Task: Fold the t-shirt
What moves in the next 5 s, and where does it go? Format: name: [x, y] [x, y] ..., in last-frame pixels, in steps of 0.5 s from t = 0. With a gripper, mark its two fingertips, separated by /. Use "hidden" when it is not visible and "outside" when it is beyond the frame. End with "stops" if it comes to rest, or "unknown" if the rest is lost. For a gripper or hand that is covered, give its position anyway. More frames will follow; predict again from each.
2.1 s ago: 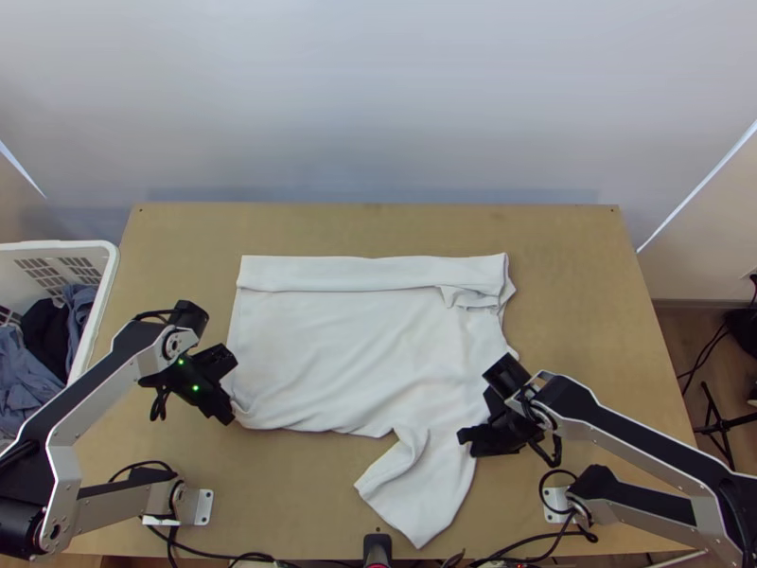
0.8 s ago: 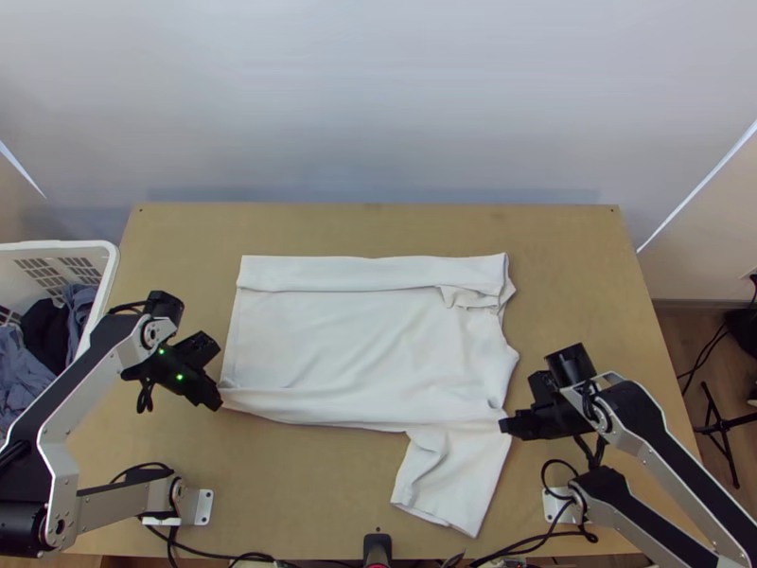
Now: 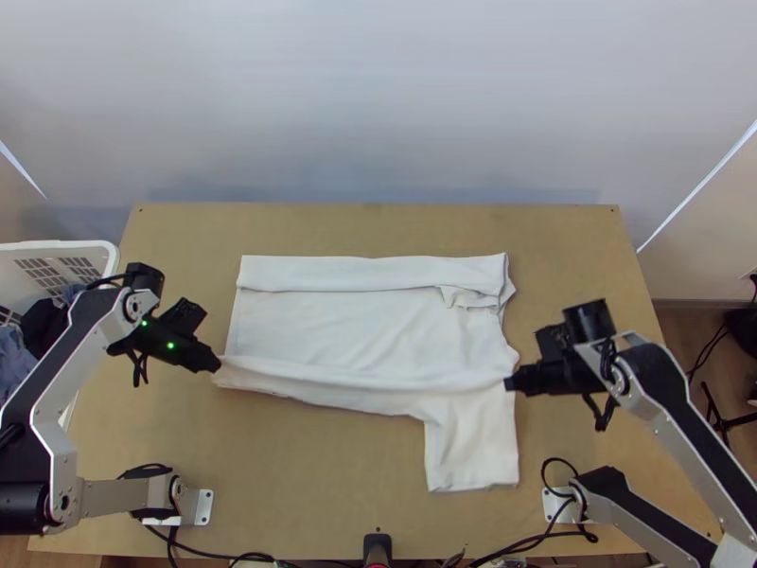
white t-shirt: [383, 347] [378, 325] [376, 314] [374, 304] [374, 301] [374, 298] [374, 296] [374, 296] [374, 296] [374, 296] [345, 293]
robot's left gripper: [218, 367]/[218, 367] [218, 341]/[218, 341] [217, 308]/[217, 308] [221, 270]/[221, 270] [227, 262]/[227, 262] [230, 265]/[230, 265] [218, 245]/[246, 242] [200, 273]/[223, 264] [217, 290]/[237, 283] [260, 295]/[280, 292] [243, 275]/[244, 275]
robot's right gripper: [507, 382]/[507, 382] [510, 329]/[510, 329] [507, 286]/[507, 286] [504, 262]/[504, 262] [494, 257]/[494, 257] [489, 252]/[489, 252] [482, 242]/[515, 245] [499, 229]/[535, 237] [511, 217]/[539, 236] [528, 208]/[554, 230] [541, 208]/[566, 232]

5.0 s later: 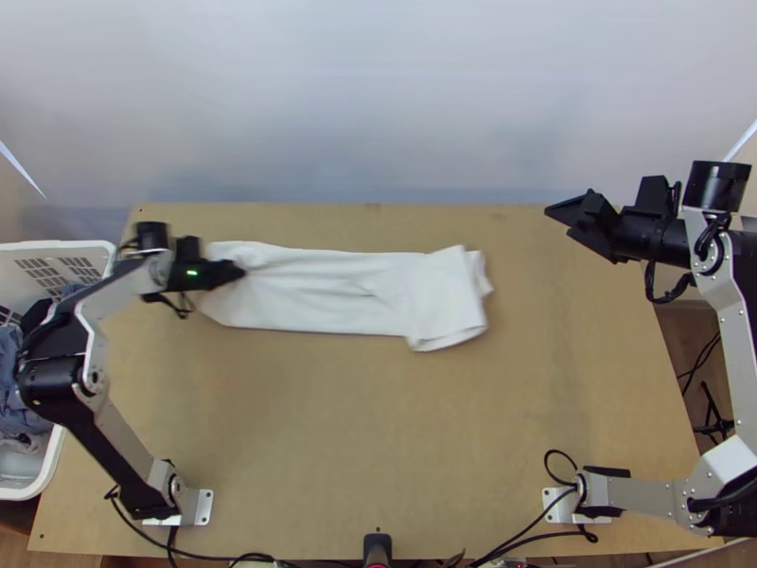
white t-shirt: [345, 293] [344, 291] [342, 289] [345, 286] [351, 284] [353, 284] [357, 285] [360, 285] [426, 276] [532, 260] [546, 264]
robot's left gripper: [243, 275]/[244, 275] [184, 262]/[185, 262] [306, 263]/[307, 263] [365, 265]/[375, 264] [396, 212]/[424, 202] [340, 193]/[369, 186] [305, 187]/[335, 180] [292, 186]/[322, 178] [280, 187]/[310, 179] [280, 184]/[310, 175] [281, 181]/[310, 173]
robot's right gripper: [541, 208]/[566, 232] [540, 214]/[564, 238] [543, 222]/[567, 246] [540, 246]/[564, 270] [494, 278]/[515, 300] [436, 272]/[460, 291] [401, 268]/[425, 283] [376, 276]/[394, 285] [468, 257]/[471, 260] [568, 259]/[571, 263] [603, 272]/[609, 279]

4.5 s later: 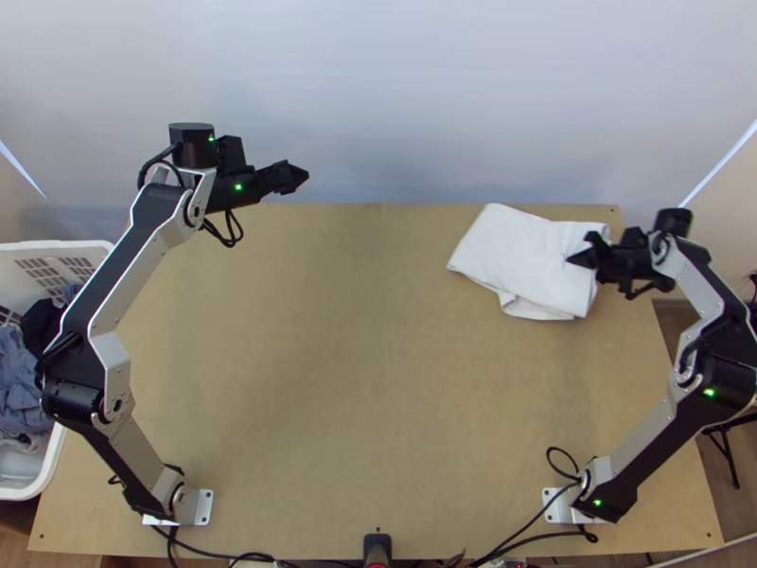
white t-shirt: [532, 260] [546, 264] [560, 267] [565, 269] stops
robot's left gripper: [280, 184]/[310, 175] [281, 181]/[310, 173] [248, 166]/[278, 156] [180, 170]/[211, 157] [146, 185]/[178, 170] [150, 199]/[182, 184] stops
robot's right gripper: [568, 259]/[571, 263] [603, 272]/[609, 279] [599, 214]/[635, 232] [601, 176]/[652, 186] [587, 202]/[620, 222] [590, 228]/[617, 239] [582, 237]/[607, 245] [591, 237]/[602, 241] [595, 237]/[604, 239] [583, 237]/[603, 241] [590, 246]/[595, 247]

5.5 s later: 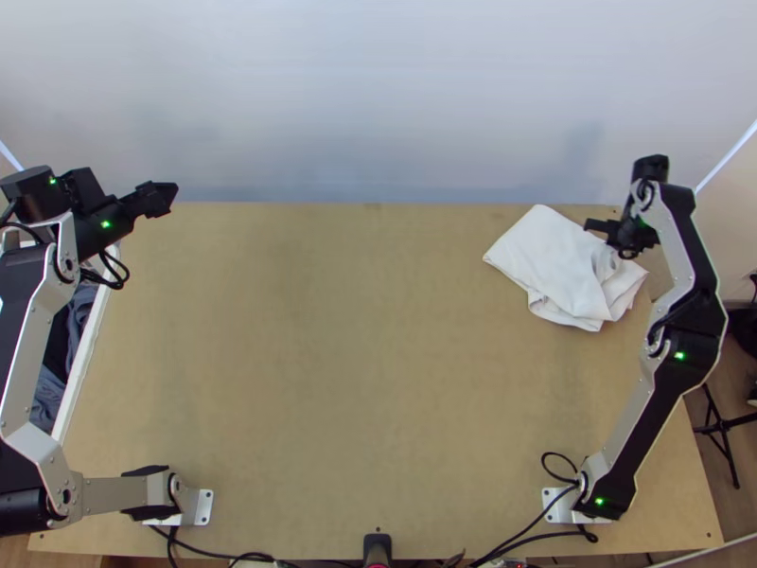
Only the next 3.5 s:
robot's left gripper: [147, 200]/[180, 187] [154, 200]/[186, 188] [158, 207]/[190, 194] [155, 209]/[187, 197] [121, 186]/[159, 177] [22, 215]/[87, 210] [58, 308]/[119, 299] [105, 337]/[152, 325]
robot's right gripper: [620, 248]/[621, 248] [648, 267]/[649, 268] [659, 251]/[684, 256] [668, 247]/[701, 253] [622, 192]/[674, 201] [669, 183]/[737, 192] [600, 298]/[656, 297] [556, 334]/[599, 335]

